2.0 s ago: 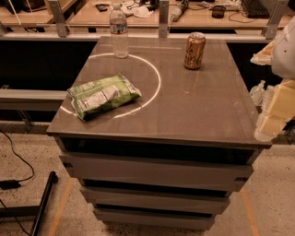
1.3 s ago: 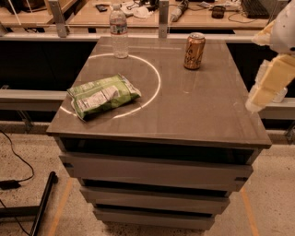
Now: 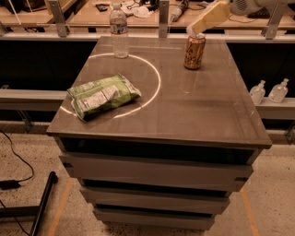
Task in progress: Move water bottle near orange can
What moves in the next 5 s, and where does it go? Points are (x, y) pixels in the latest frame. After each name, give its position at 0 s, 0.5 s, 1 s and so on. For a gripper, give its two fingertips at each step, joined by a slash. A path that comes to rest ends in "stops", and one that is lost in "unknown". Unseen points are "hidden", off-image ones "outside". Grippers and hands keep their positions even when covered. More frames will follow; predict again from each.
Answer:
robot gripper: (191, 31)/(203, 0) (171, 19)/(185, 0) (165, 17)/(179, 0) (150, 12)/(161, 0) (140, 9)/(150, 0) (135, 9)/(145, 0) (134, 12)/(144, 0) (132, 15)/(142, 1) (130, 17)/(139, 2) (120, 21)/(130, 5) (114, 21)/(123, 6)

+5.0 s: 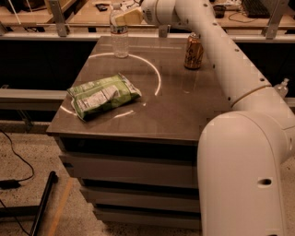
robot gripper: (114, 21)/(123, 6) (111, 23)/(121, 7) (109, 27)/(120, 9) (109, 28)/(120, 10) (107, 29)/(119, 12) (106, 30)/(119, 13) (105, 30)/(120, 13) (100, 33)/(118, 15) (104, 31)/(117, 19) (110, 28)/(118, 22) (111, 27)/(119, 20)

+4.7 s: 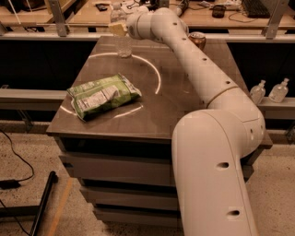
clear plastic water bottle: (121, 31) (122, 28) (122, 26) (124, 20) (132, 4) (138, 2) (145, 1) (154, 0) (167, 1) (181, 1) (194, 2)

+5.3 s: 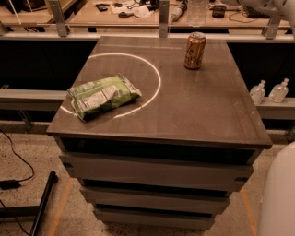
clear plastic water bottle: (198, 1) (206, 1) (217, 3) (222, 9) (220, 19) (219, 28) (220, 35) (217, 39) (215, 42) (217, 45) (218, 47)
robot gripper: outside outside outside (214, 5)/(216, 0) (211, 12)/(213, 6) (210, 22)/(212, 16) (210, 29)/(212, 23) (207, 35)/(210, 28) (206, 39)/(209, 30) (202, 43)/(213, 27) (199, 47)/(217, 24)

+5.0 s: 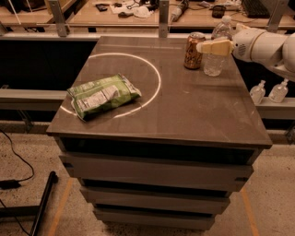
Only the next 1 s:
robot gripper: (199, 47)/(217, 24) (202, 47)/(220, 23) (211, 43)/(229, 20)

